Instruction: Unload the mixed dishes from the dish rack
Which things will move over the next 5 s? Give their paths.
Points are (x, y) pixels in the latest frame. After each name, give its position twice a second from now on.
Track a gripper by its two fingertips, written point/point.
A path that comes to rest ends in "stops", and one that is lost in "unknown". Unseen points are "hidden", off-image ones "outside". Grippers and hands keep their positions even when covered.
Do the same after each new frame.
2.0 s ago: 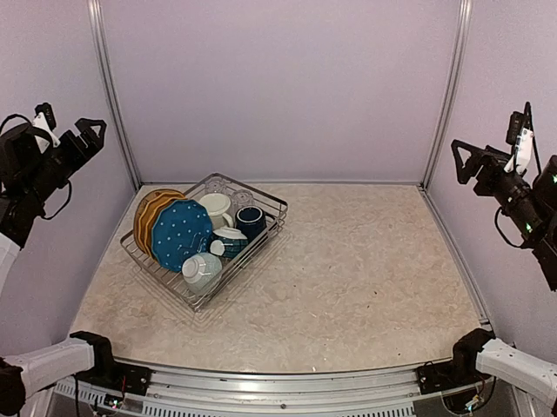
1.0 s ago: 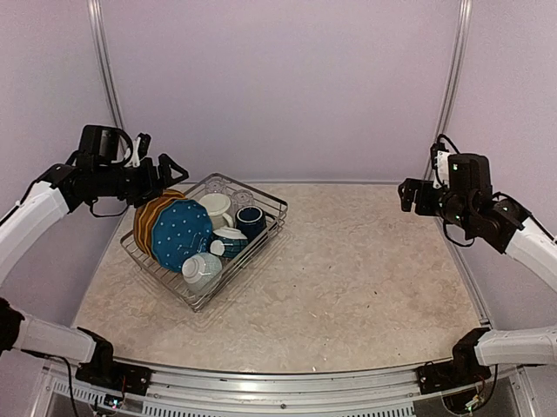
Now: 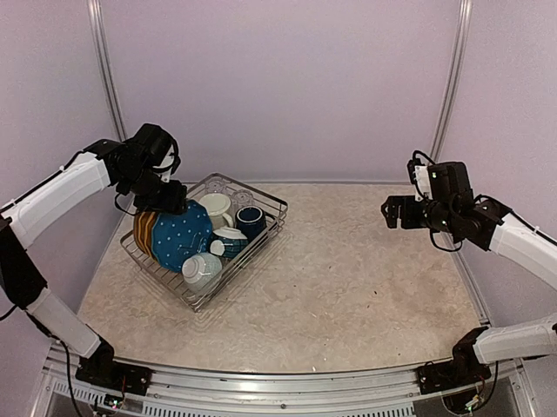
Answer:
blue polka-dot plate: (182, 235) (182, 235) (182, 235) (182, 235) (183, 235) (184, 235) (181, 230) (178, 220) (177, 205) (195, 189) (256, 185)
robot's left gripper: (163, 208)/(186, 210) (155, 214)/(175, 217) (157, 219)/(175, 225) (160, 221)/(172, 225) (165, 222)/(176, 224) (167, 220)/(176, 224) (169, 212)/(175, 215) (165, 201)/(170, 204) (159, 186)/(164, 189) (170, 175)/(176, 175) (230, 179)/(235, 177)
robot's right gripper: (382, 208)/(415, 207) (379, 210)/(412, 209) (379, 209)/(412, 208) (379, 210)/(412, 209) (380, 212)/(412, 211) (380, 213)/(413, 212) (380, 212)/(413, 212) (378, 212)/(410, 211) (374, 214)/(406, 214) (354, 212)/(381, 215) (319, 206)/(335, 216)

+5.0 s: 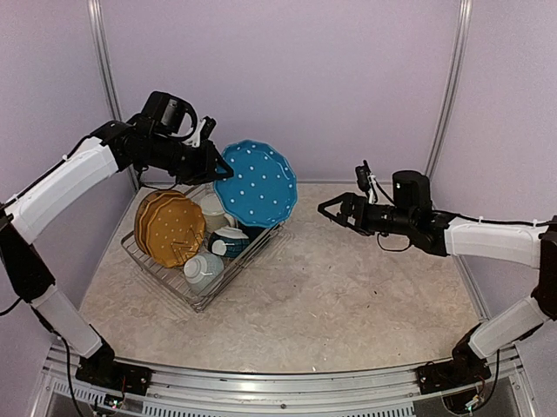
blue polka-dot plate: (255, 183) (283, 223) (294, 222) (314, 236) (391, 236) (398, 246) (397, 255) stops
robot's left gripper: (226, 175)/(231, 173) (254, 215)/(259, 212) (266, 217)/(270, 214) (260, 213)/(279, 197) (244, 204)/(268, 189) (213, 199)/(235, 180) (154, 208)/(183, 193) (141, 216)/(166, 212) (149, 221)/(169, 220) (154, 221)/(167, 222) (157, 220)/(165, 222)
robot's right gripper: (320, 208)/(338, 217) (314, 217)/(322, 228) (316, 224)/(318, 230) (335, 234)/(336, 238) (408, 236)/(410, 240) (415, 255)/(416, 260) (416, 249)/(429, 267) (417, 240)/(442, 252) (386, 228)/(415, 228) (371, 237)/(399, 234) (370, 236)/(398, 234)

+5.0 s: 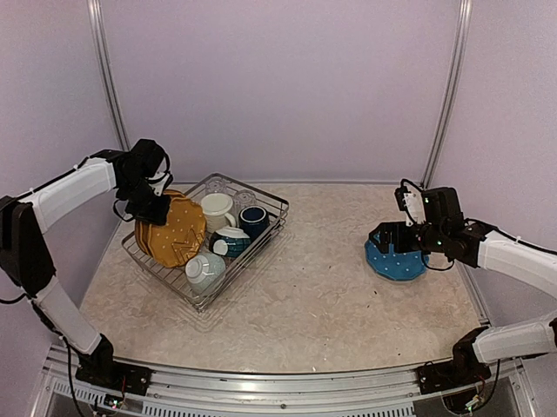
yellow polka-dot plate: (177, 231) (174, 226) (172, 220) (177, 200) (191, 178) (265, 196) (294, 219) (302, 218) (331, 235) (395, 240) (402, 247)
robot's left gripper: (157, 220)/(165, 222) (158, 214)/(165, 218) (156, 205)/(162, 209) (157, 188)/(163, 191) (161, 176)/(167, 175) (236, 197)/(240, 195) (268, 222)/(272, 220) (275, 220)/(279, 218) (264, 211)/(284, 197) (252, 203)/(274, 190) (246, 204)/(270, 193)
robot's right gripper: (370, 236)/(398, 234) (371, 234)/(400, 232) (372, 234)/(400, 232) (370, 231)/(398, 231) (352, 229)/(375, 233) (322, 206)/(336, 218) (323, 220)/(332, 226) (323, 222)/(326, 225) (347, 235)/(348, 237) (421, 237)/(423, 241) (421, 249)/(423, 252)

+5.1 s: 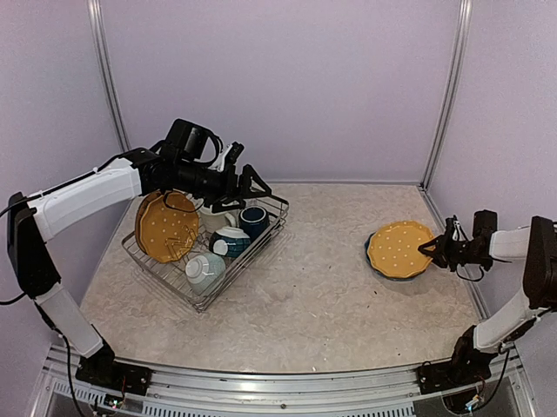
robot's left gripper: (246, 204)/(270, 193) (244, 204)/(269, 194) (201, 191)/(227, 178) (135, 196)/(164, 187) (147, 197)/(171, 195) (155, 199)/(180, 202) (156, 200)/(179, 206) (159, 203)/(174, 208) (157, 208)/(176, 213) (156, 208)/(177, 214) (163, 212)/(177, 217)
robot's right gripper: (420, 249)/(422, 252) (418, 247)/(421, 251) (419, 243)/(432, 256) (416, 243)/(442, 251) (411, 227)/(443, 227) (419, 205)/(450, 208) (416, 208)/(446, 211) (414, 213)/(443, 216) (412, 214)/(441, 218) stops

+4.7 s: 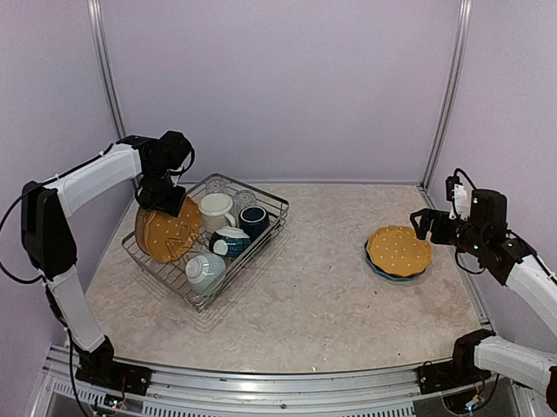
yellow polka-dot plate: (172, 228) (174, 229) (175, 229) (172, 227) (169, 219) (174, 204) (202, 193) (249, 186) (298, 202) (309, 199) (335, 202)
robot's left gripper: (158, 209)/(177, 215) (163, 213)/(174, 218) (164, 214)/(174, 219) (164, 212)/(172, 217) (157, 204)/(164, 208) (161, 190)/(168, 192) (161, 167)/(167, 165) (234, 187)/(238, 184) (277, 202)/(280, 199) (289, 199)/(292, 195) (284, 198)/(300, 181)
robot's right gripper: (411, 216)/(440, 220) (410, 219)/(438, 223) (408, 220)/(437, 224) (407, 220)/(435, 225) (405, 219)/(433, 224) (403, 221)/(430, 226) (388, 224)/(412, 231) (333, 200)/(348, 209) (329, 203)/(336, 211) (334, 204)/(336, 208) (354, 207)/(355, 211)

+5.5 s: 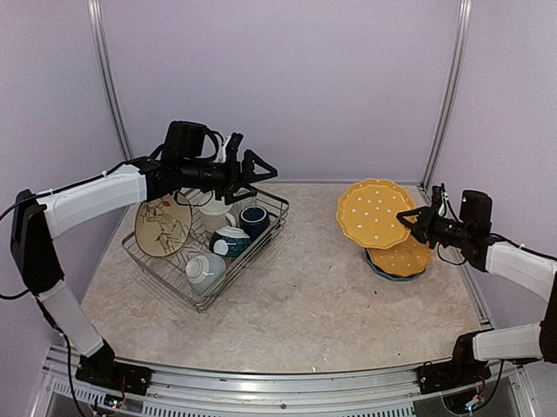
yellow polka-dot plate: (377, 214) (397, 235) (405, 243) (406, 243) (404, 244) (402, 247) stops
robot's left gripper: (257, 191)/(276, 174) (213, 161)/(237, 152) (184, 156)/(211, 153) (175, 157)/(202, 154) (173, 157)/(200, 153) (171, 158)/(198, 153) (164, 158)/(192, 153) (127, 191)/(156, 184) (130, 204)/(153, 202) (143, 210)/(155, 211) (146, 204)/(150, 205)
robot's right gripper: (399, 215)/(401, 219) (426, 242)/(428, 247) (427, 242)/(430, 246) (427, 242)/(429, 246) (424, 242)/(427, 246) (420, 242)/(427, 251) (426, 237)/(442, 248) (424, 228)/(443, 238) (416, 231)/(435, 239) stops

